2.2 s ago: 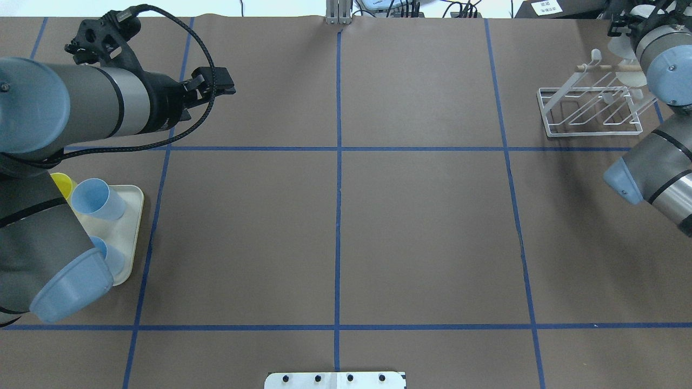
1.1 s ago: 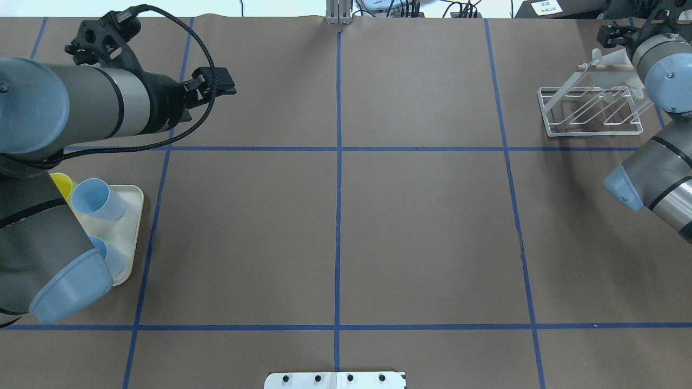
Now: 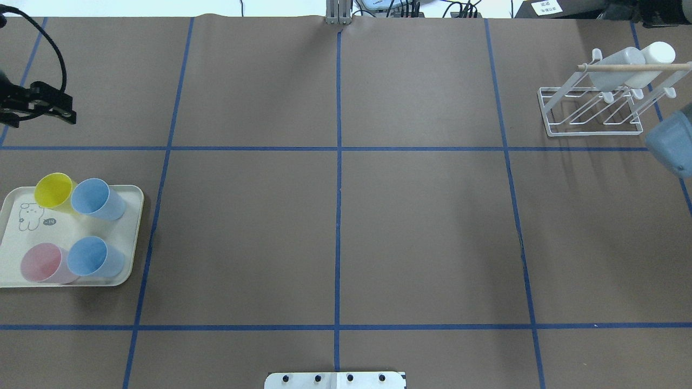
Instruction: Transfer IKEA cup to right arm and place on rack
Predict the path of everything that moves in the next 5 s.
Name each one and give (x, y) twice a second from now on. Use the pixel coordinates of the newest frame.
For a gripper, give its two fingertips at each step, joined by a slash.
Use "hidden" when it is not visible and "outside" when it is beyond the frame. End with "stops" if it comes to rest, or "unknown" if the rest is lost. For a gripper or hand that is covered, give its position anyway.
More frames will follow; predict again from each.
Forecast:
yellow cup: (59, 193) (59, 193) (59, 193) (59, 193) (59, 195) (38, 183) (23, 126) (82, 71) (169, 59) (246, 73) (301, 81)
robot's left gripper: (24, 120)/(76, 117) outside/(39, 150) outside/(42, 164) (17, 192)/(58, 186) (36, 199)/(47, 197) (22, 192)/(23, 191) outside (49, 71)/(50, 70) (161, 77)/(161, 76) (244, 97)/(244, 96) (303, 104)/(302, 102)
robot's right gripper: outside/(611, 14) (512, 21)/(545, 49) (484, 38)/(516, 66) (482, 40)/(514, 68) (481, 41)/(514, 68) (474, 49)/(507, 75) (463, 57)/(496, 82) (441, 59)/(470, 90) (422, 62)/(448, 98) (378, 62)/(403, 104) (357, 59)/(380, 105)

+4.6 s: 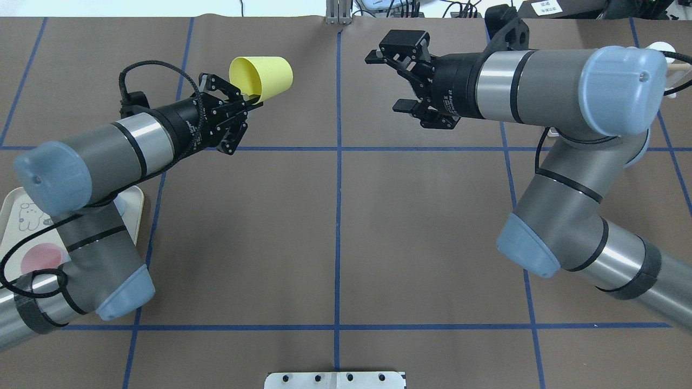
yellow cup: (262, 78) (314, 82) (334, 87) (351, 93) (355, 99) (367, 86) (431, 57) (519, 22) (578, 2) (587, 10) (607, 24)
robot's left gripper: (259, 100)/(259, 98) (315, 106)/(314, 105) (337, 115)/(336, 113) (353, 119)/(352, 117) (360, 121)/(359, 119) (361, 144)/(342, 95) (354, 145)/(337, 91) (336, 158)/(345, 115) (296, 151)/(326, 119) (255, 140)/(292, 113) (253, 141)/(290, 114)
robot's right gripper: (370, 60)/(396, 104) (356, 60)/(378, 106) (354, 60)/(376, 107) (354, 60)/(376, 107) (353, 66)/(371, 105) (361, 60)/(376, 94) (427, 6)/(439, 42) outside outside outside outside

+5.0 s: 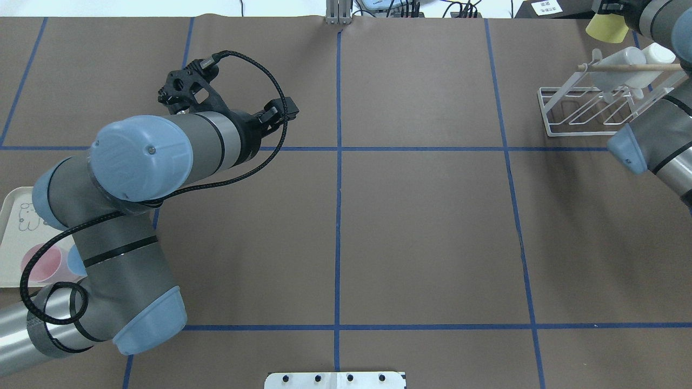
yellow cup: (609, 25) (603, 35) (598, 46) (594, 56) (585, 66) (585, 66) (585, 66) hidden hidden hidden hidden
robot's left gripper: (253, 141)/(290, 114) (252, 143)/(289, 116) (248, 147)/(285, 121) (248, 149)/(285, 123) (244, 148)/(282, 123) (172, 144)/(217, 129) (71, 170)/(122, 167) (2, 222)/(52, 220) outside/(38, 235) outside/(42, 247) (2, 266)/(48, 262)
robot's right gripper: outside (602, 13)/(635, 13) (589, 31)/(621, 31) (582, 39)/(620, 38) (577, 36)/(620, 34) (578, 25)/(624, 25) (540, 34)/(582, 49) (491, 58)/(527, 82) (483, 67)/(518, 91) stops

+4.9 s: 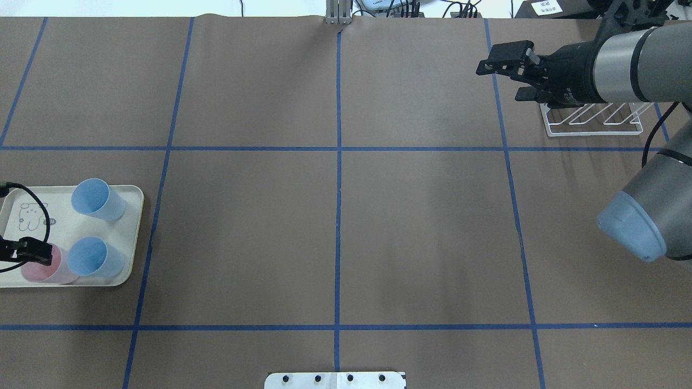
pink cup: (49, 264) (52, 265) (44, 258) (24, 204) (46, 144) (122, 104) (197, 64) (279, 49) (322, 42) (330, 37) (346, 51)
robot's left gripper: outside/(48, 261) (26, 270)/(42, 268) (32, 268)/(34, 268) outside outside (75, 88)/(76, 87) (182, 81)/(183, 80) (273, 74)/(273, 72) (331, 74)/(331, 72) (333, 59)/(332, 56) (352, 73)/(351, 71)
robot's right gripper: (479, 71)/(515, 94) (480, 71)/(515, 95) (479, 70)/(515, 94) (476, 74)/(511, 97) (470, 77)/(505, 100) (465, 78)/(499, 103) (459, 70)/(486, 99) (457, 55)/(473, 96) (430, 33)/(436, 87) (416, 32)/(416, 90) (405, 38)/(405, 95)

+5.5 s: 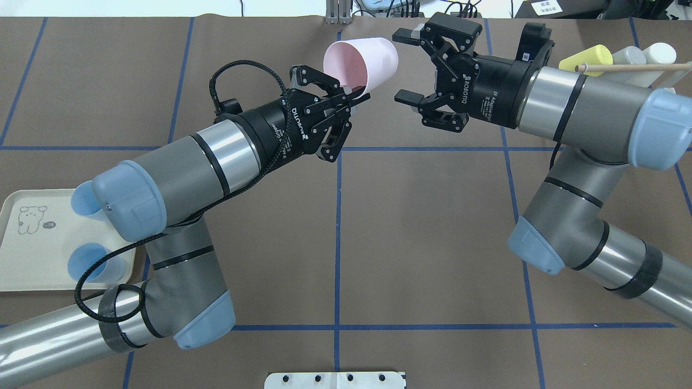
pink cup: (361, 64) (372, 69) (380, 74) (384, 78) (387, 83) (408, 61) (481, 25) (564, 18) (637, 36) (691, 55) (689, 73)
robot's left gripper: (366, 91)/(366, 89) (377, 97)/(376, 95) (384, 102)/(384, 100) (391, 105)/(391, 103) (391, 119)/(383, 87) (385, 132)/(371, 72) (378, 134)/(374, 77) (349, 132)/(368, 87) (275, 134)/(309, 104) (179, 124)/(220, 105) (160, 125)/(201, 108)
robot's right gripper: (395, 37)/(397, 92) (392, 38)/(395, 93) (390, 41)/(392, 96) (388, 43)/(391, 95) (386, 51)/(388, 91) (402, 31)/(404, 71) outside/(484, 15) outside outside outside (690, 48)/outside

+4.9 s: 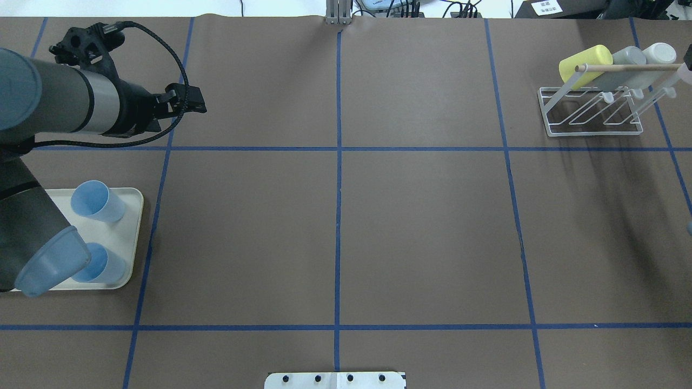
pink cup: (691, 71) (681, 81) (678, 85) (660, 100) (658, 105) (657, 106) (657, 106) hidden hidden hidden hidden
robot's left gripper: (161, 125)/(203, 108) (157, 126)/(199, 110) (157, 127)/(198, 110) (156, 127)/(198, 110) (151, 122)/(193, 105) (82, 108)/(131, 103) (22, 148)/(71, 151) (45, 159)/(88, 153) (42, 186)/(84, 178) (50, 205)/(92, 199) (56, 210)/(97, 205)
robot's right gripper: outside (673, 62)/outside (671, 68)/outside (665, 70)/outside (656, 66)/outside (630, 67)/(679, 65) (569, 74)/(608, 83) (512, 86)/(546, 101) (504, 90)/(537, 105) stops

